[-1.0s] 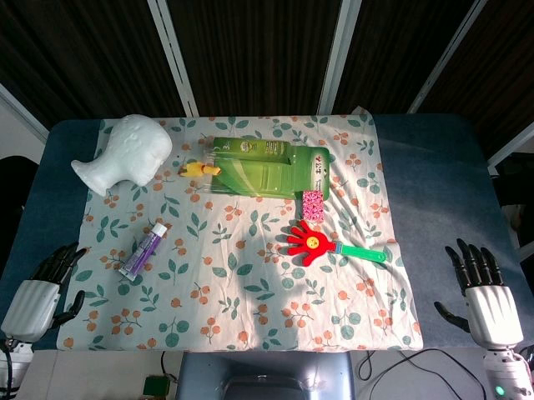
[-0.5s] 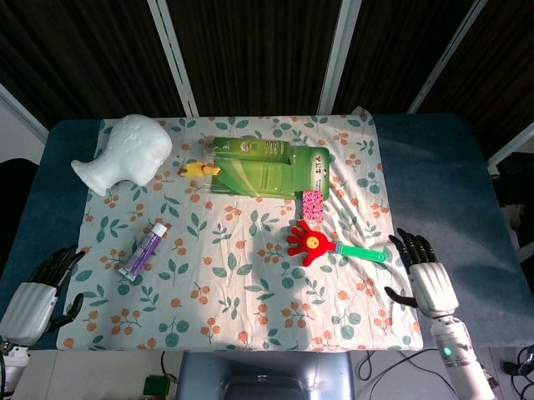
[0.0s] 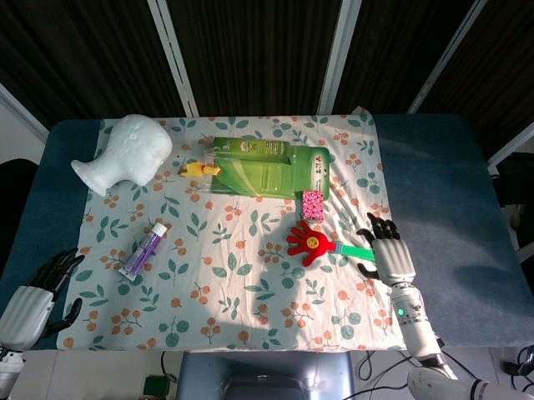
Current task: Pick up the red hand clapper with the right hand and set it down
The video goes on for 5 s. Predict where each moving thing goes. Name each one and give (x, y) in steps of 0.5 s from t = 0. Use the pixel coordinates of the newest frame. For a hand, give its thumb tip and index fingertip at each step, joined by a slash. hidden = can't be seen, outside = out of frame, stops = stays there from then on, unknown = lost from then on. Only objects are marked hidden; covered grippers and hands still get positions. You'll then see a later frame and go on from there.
red hand clapper with green handle: (331, 247) (331, 247) (331, 247) (331, 247) (332, 248) (328, 245) (323, 240) (319, 235) (314, 228) (300, 229) (295, 226)
right robot hand: (359, 264)/(356, 233) (351, 259)/(351, 238) (345, 258)/(344, 242) (345, 257)/(343, 243) (345, 257)/(344, 245) (342, 254)/(341, 242) (338, 249)/(336, 239) (332, 245)/(332, 236) (328, 241)/(327, 232) (315, 245)/(315, 233) (311, 242)/(311, 227)

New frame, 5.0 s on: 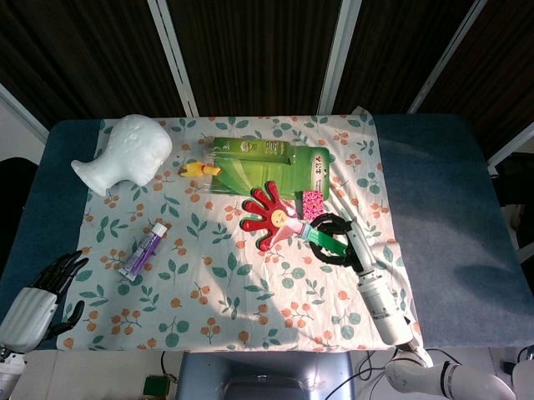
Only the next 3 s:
red hand clapper with green handle: (295, 226) (299, 241) (306, 217) (298, 232) (298, 245) (300, 252) (300, 252)
left robot hand: (82, 301)/(88, 258) (83, 301)/(89, 259) (84, 302)/(91, 260) (84, 301)/(91, 259) (85, 301)/(91, 259) (82, 300)/(88, 258) (74, 294)/(78, 252)
right robot hand: (311, 242)/(311, 227) (315, 252)/(314, 242) (320, 238)/(320, 223) (314, 247)/(313, 235) (314, 258)/(313, 240) (323, 272)/(323, 224) (362, 280)/(358, 227)

